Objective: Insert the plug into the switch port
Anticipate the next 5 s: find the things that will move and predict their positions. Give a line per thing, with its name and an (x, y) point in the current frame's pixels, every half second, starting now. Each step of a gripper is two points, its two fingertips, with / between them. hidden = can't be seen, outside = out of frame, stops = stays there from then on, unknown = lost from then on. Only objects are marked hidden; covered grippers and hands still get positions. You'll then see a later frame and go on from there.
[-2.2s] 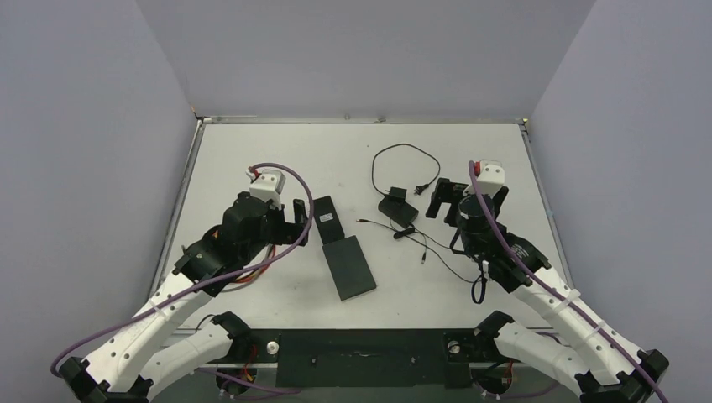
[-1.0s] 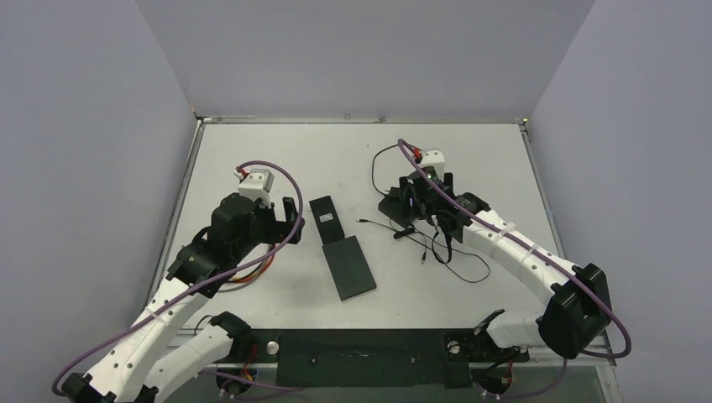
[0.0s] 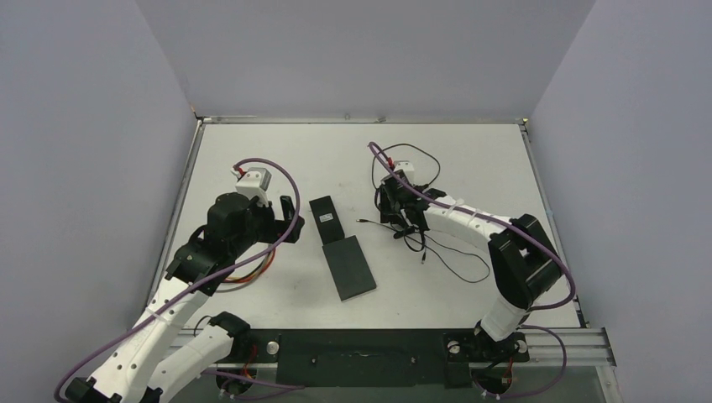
black barrel plug on thin cable: (424, 257) (422, 257) (414, 251) (419, 226) (406, 232) (397, 235) (388, 232) (379, 227) (374, 226) stops
robot's left gripper: (268, 216)/(303, 219) (269, 216)/(303, 219) (278, 218)/(310, 222) (307, 226)/(331, 234) (330, 233)/(348, 241) (345, 232)/(365, 240) (356, 224)/(373, 234) (360, 220)/(375, 231) (365, 221)/(378, 232) (369, 224)/(377, 231) (373, 228)/(377, 231)
robot's right gripper: (385, 217)/(398, 216) (387, 221)/(390, 221) (388, 205)/(391, 205) (399, 175)/(402, 175) (391, 173)/(394, 173) (383, 175)/(385, 175) (370, 167)/(373, 168) (361, 162)/(364, 162) (355, 161)/(358, 161) stops

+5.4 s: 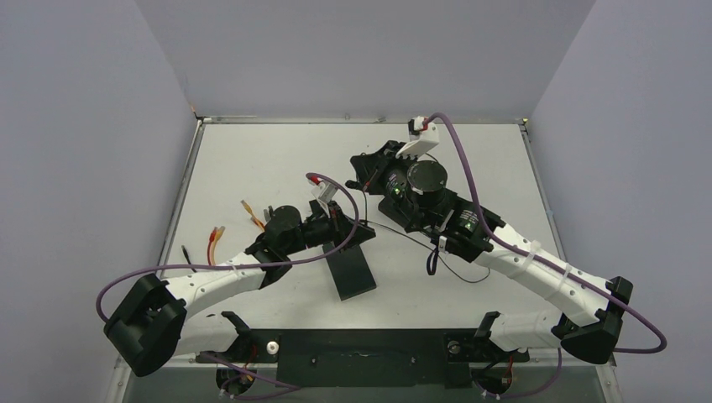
black barrel plug on thin cable: (366, 225) (368, 241) (383, 270) (383, 275) (382, 280) (381, 284) (378, 286) stops
robot's left gripper: (374, 231)/(375, 232) (374, 249)/(375, 250) (386, 281)/(387, 283) (384, 288)/(385, 289) (383, 292)/(384, 293) (383, 295)/(384, 296) (379, 300)/(380, 301) stops
robot's right gripper: (352, 159)/(354, 159) (384, 185)/(387, 186) (415, 229)/(418, 230) (418, 243)/(429, 247) (411, 247)/(425, 247) (391, 269)/(404, 258) (394, 291)/(400, 270) (390, 298)/(389, 277) (382, 296)/(380, 279) (380, 296)/(378, 282) (378, 293)/(376, 286)

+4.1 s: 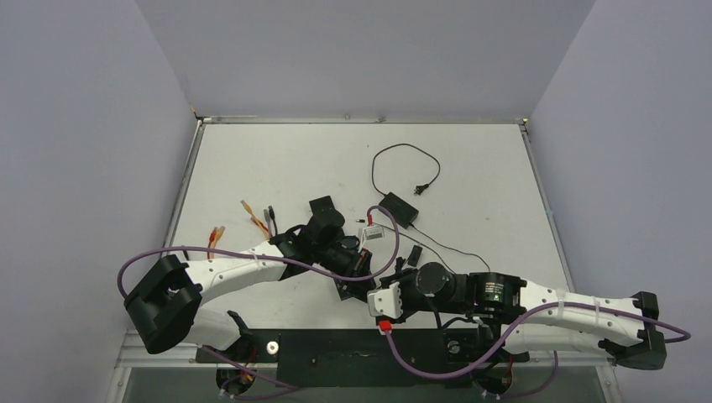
black barrel plug on thin cable: (376, 287) (376, 287) (376, 287) (374, 286) (368, 284) (363, 282) (363, 281) (365, 279) (368, 281) stops
robot's left gripper: (378, 303)/(379, 304) (378, 303)/(379, 304) (378, 303)/(378, 304) (373, 300)/(377, 304) (361, 284)/(365, 287) (360, 278)/(363, 280) (360, 278)/(362, 279) (360, 279)/(361, 280) (360, 282)/(360, 282) (357, 288)/(358, 288) (357, 289)/(358, 289)
robot's right gripper: (381, 295)/(379, 280) (379, 295)/(377, 282) (377, 292)/(377, 287) (377, 294)/(377, 290) (372, 286)/(372, 282) (368, 283)/(368, 280) (367, 281)/(368, 277) (367, 281)/(369, 274) (370, 287)/(372, 274) (365, 290)/(365, 279) (363, 291)/(363, 283)

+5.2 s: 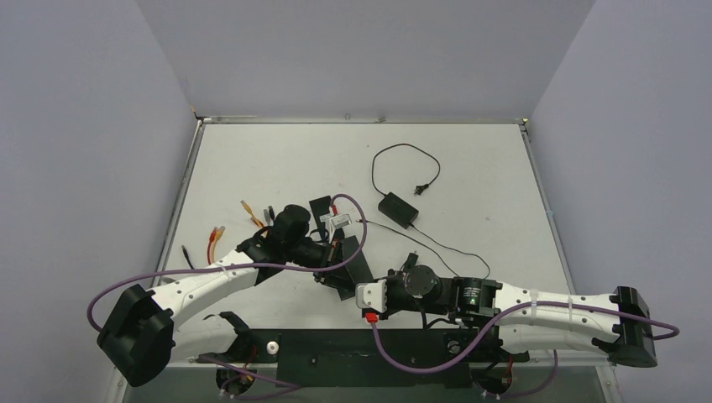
black network switch: (349, 267) (349, 267) (349, 267) (349, 267) (349, 267) (349, 267) (341, 270) (330, 274) stops
black barrel plug on thin cable: (368, 284) (367, 284) (368, 282) (371, 279) (373, 277) (373, 277) (365, 280) (354, 281) (354, 274) stops
robot's left gripper: (357, 289)/(358, 289) (357, 289)/(358, 290) (352, 282)/(357, 284) (328, 259)/(339, 260) (321, 267)/(333, 265) (318, 263)/(329, 260) (317, 262)/(328, 259) (310, 261)/(322, 257) (308, 258)/(320, 255) (311, 253)/(324, 250) (312, 252)/(324, 249)
robot's right gripper: (363, 291)/(363, 284) (361, 288)/(361, 284) (364, 281)/(364, 278) (381, 265)/(382, 262) (382, 263)/(384, 260) (375, 268)/(377, 265) (367, 277)/(368, 275) (356, 287)/(357, 284) (365, 268)/(366, 265) (362, 263)/(364, 261) (360, 263)/(361, 260)

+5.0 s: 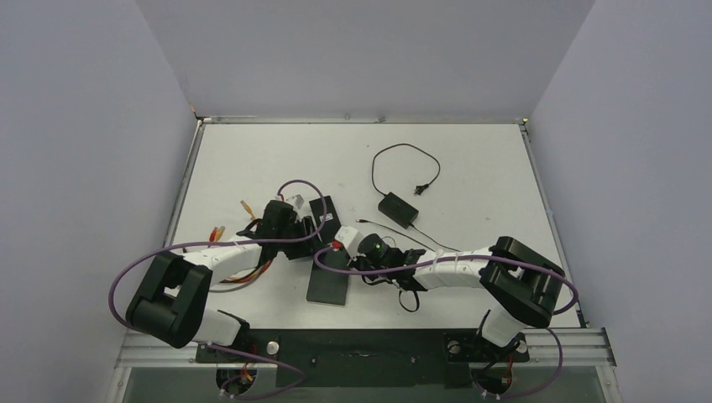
robot's left gripper: (312, 252)/(324, 249) (313, 252)/(325, 249) (314, 251)/(326, 248) (316, 250)/(327, 247) (317, 249)/(328, 246) (317, 249)/(328, 246) (317, 249)/(328, 246) (320, 249)/(331, 247) (325, 251)/(334, 250) (328, 253)/(336, 253) (330, 255)/(338, 255)

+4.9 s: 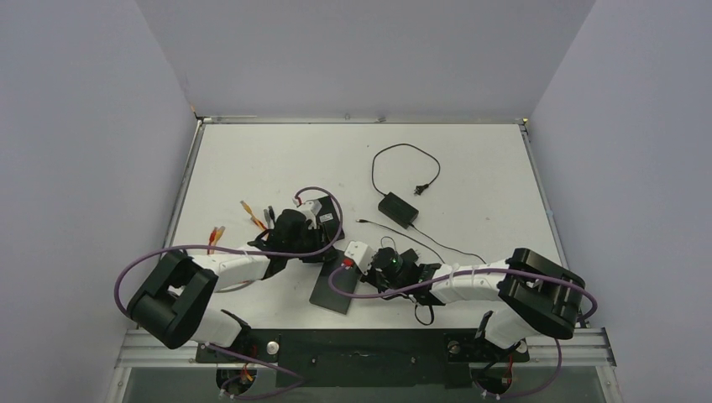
robot's left gripper: (330, 254)/(338, 254) (330, 257)/(337, 257) (330, 258)/(338, 258) (331, 258)/(338, 258) (331, 257)/(339, 258) (331, 257)/(339, 258) (327, 261)/(343, 262) (310, 259)/(330, 259) (306, 258)/(327, 257) (307, 276)/(327, 276) (316, 280)/(335, 280)
robot's right gripper: (366, 272)/(367, 269) (367, 272)/(368, 269) (367, 272)/(368, 270) (367, 272)/(367, 269) (365, 271)/(366, 269) (366, 272)/(367, 269) (365, 274)/(366, 271) (363, 274)/(366, 266) (377, 245)/(391, 231) (398, 244)/(419, 238) (403, 257)/(422, 256)

